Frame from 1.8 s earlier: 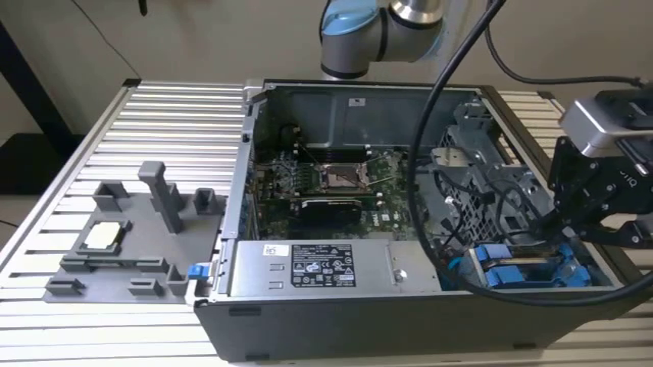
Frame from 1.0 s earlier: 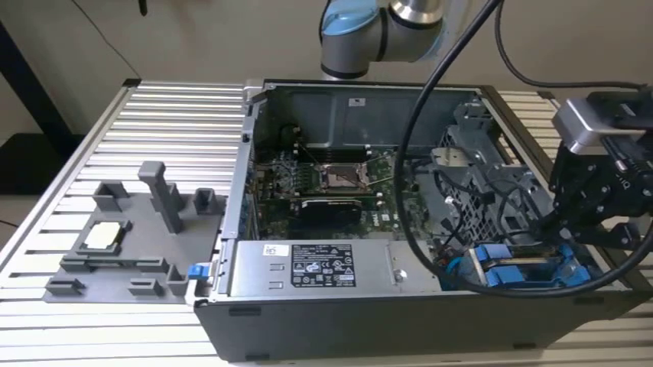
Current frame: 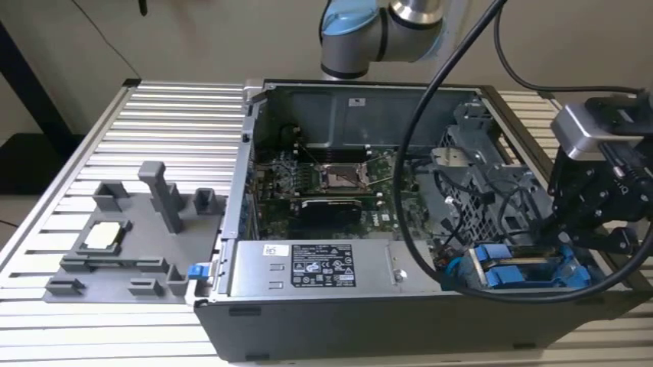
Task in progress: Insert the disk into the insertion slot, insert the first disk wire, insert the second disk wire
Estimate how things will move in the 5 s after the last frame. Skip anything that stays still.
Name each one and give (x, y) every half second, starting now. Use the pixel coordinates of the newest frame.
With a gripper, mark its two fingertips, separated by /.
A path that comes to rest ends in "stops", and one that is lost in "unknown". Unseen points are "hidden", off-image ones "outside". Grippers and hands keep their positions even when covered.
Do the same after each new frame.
gripper: (544, 232)/(548, 239) (544, 233)/(547, 241) (543, 234)/(547, 241) (543, 235)/(546, 242) (542, 236)/(545, 243) (541, 236)/(545, 243) (542, 236)/(546, 243) (541, 238)/(545, 245) (540, 239)/(543, 247) (544, 230)/(550, 243) (553, 220)/(559, 233)

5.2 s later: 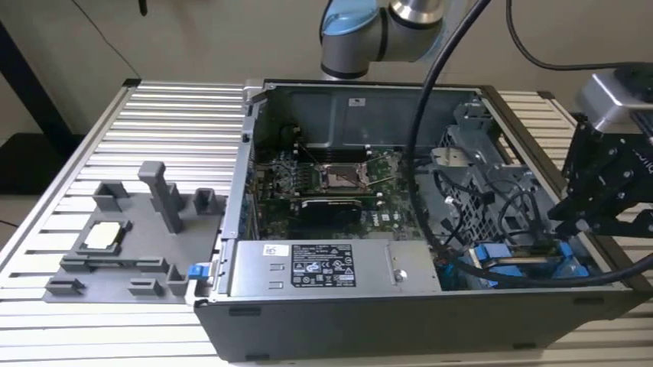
gripper: (557, 215)/(564, 228) (565, 207)/(572, 220) (565, 207)/(572, 220) (564, 205)/(571, 219) (555, 194)/(561, 206) (546, 183)/(553, 195) (542, 183)/(548, 194) (528, 183)/(534, 195) (513, 184)/(518, 196) (496, 186)/(501, 198) (484, 186)/(489, 198)

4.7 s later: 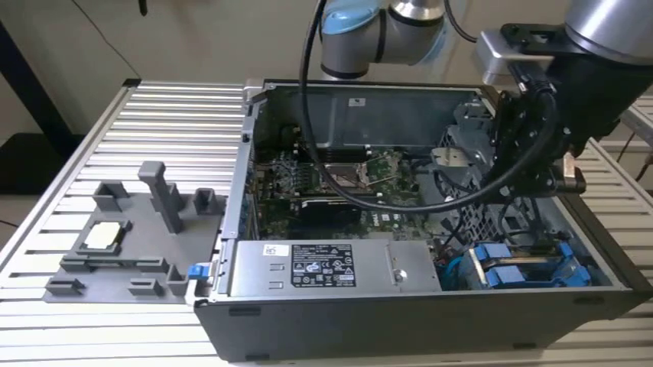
gripper: (488, 187)/(493, 198) (484, 186)/(489, 198) (482, 186)/(487, 198) (480, 185)/(486, 196) (482, 186)/(488, 197) (481, 189)/(487, 200) (478, 191)/(485, 202) (474, 187)/(480, 197) (476, 188)/(483, 198) (478, 193)/(485, 203) (480, 195)/(487, 204)

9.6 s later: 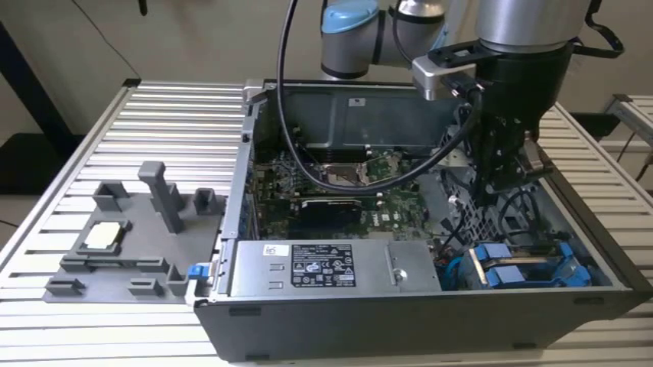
black disk cable with flat plug: (463, 188) (467, 189) (471, 191) (475, 192) (479, 194) (484, 196) (489, 198) stops
gripper: (482, 196)/(486, 200) (484, 198)/(487, 201) (490, 202)/(492, 205) (497, 207)/(500, 210) (504, 212)/(507, 216) (511, 218)/(514, 221) (519, 223)/(523, 227) (527, 229)/(530, 233) (528, 231)/(532, 235) (524, 226)/(528, 230) (519, 217)/(522, 222)

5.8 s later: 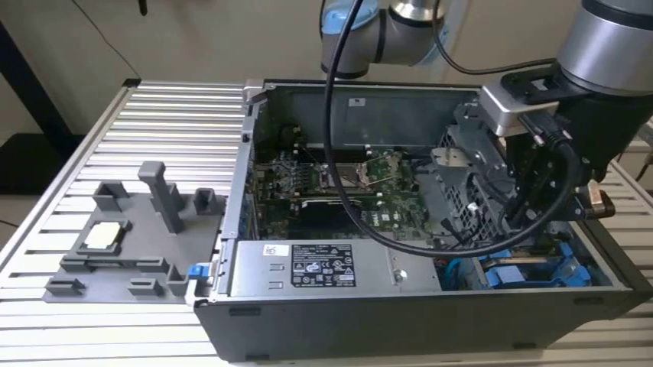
gripper: (517, 215)/(520, 219) (520, 220)/(523, 224) (524, 226)/(527, 231) (529, 235)/(532, 239) (529, 237)/(532, 242) (526, 234)/(529, 238) stops

